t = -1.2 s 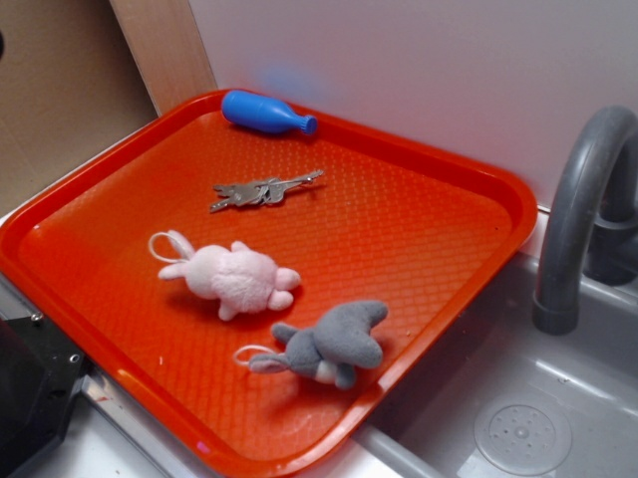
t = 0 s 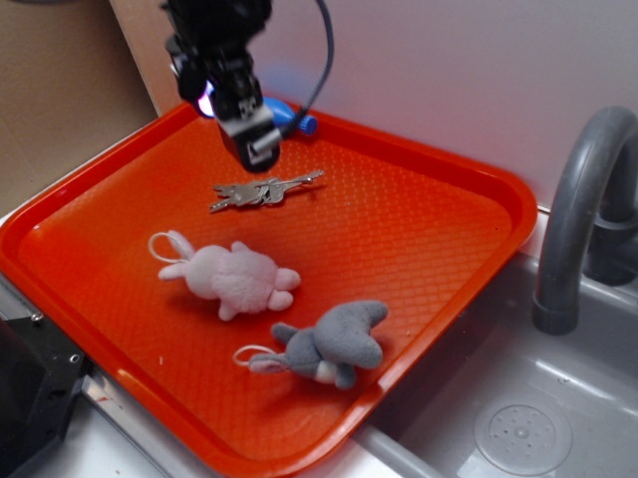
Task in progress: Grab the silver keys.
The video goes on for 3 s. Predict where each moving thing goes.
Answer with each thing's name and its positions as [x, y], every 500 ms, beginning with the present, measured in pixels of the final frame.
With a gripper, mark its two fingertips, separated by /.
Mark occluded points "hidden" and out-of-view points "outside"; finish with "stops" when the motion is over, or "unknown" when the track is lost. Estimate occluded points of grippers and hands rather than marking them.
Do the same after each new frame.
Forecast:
silver keys: [263, 192] [263, 192] [263, 192] [262, 194] [256, 198] [210, 136] [167, 22]
robot's right gripper: [218, 109]/[255, 148] [234, 131]/[269, 172] [269, 184]/[296, 229] [287, 193]/[304, 219] [295, 189]/[304, 201] [205, 101]/[218, 105] outside

